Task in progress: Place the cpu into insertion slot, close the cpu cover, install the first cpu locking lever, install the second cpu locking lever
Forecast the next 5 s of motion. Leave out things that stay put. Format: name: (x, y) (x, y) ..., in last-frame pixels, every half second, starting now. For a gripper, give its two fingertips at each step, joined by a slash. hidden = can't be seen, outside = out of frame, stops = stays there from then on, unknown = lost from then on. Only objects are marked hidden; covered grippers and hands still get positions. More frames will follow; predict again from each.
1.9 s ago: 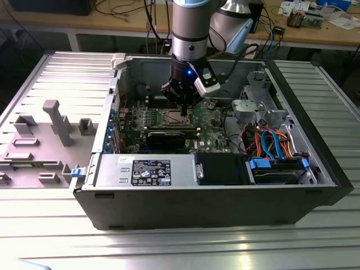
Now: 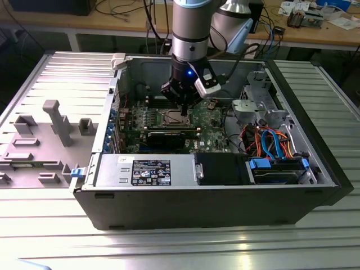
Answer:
gripper: (184, 113)/(184, 113) (184, 115)/(184, 115) (184, 117)/(184, 117) (184, 117)/(184, 117) (184, 117)/(184, 117) (184, 117)/(183, 117) (182, 117)/(182, 117) (183, 118)/(182, 118) (181, 118)/(181, 118) (178, 118)/(178, 118) (178, 118)/(178, 118)

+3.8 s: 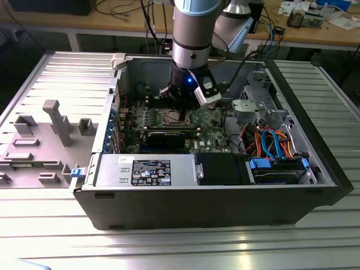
metal cpu locking lever: (185, 119) (184, 120) (184, 120) (183, 120) (182, 120) (180, 121) (179, 122) stops
gripper: (182, 118)/(182, 118) (180, 118)/(180, 118) (178, 118)/(178, 118) (178, 118)/(178, 118) (178, 119)/(178, 119) (175, 120)/(175, 120) (173, 122)/(173, 122) stops

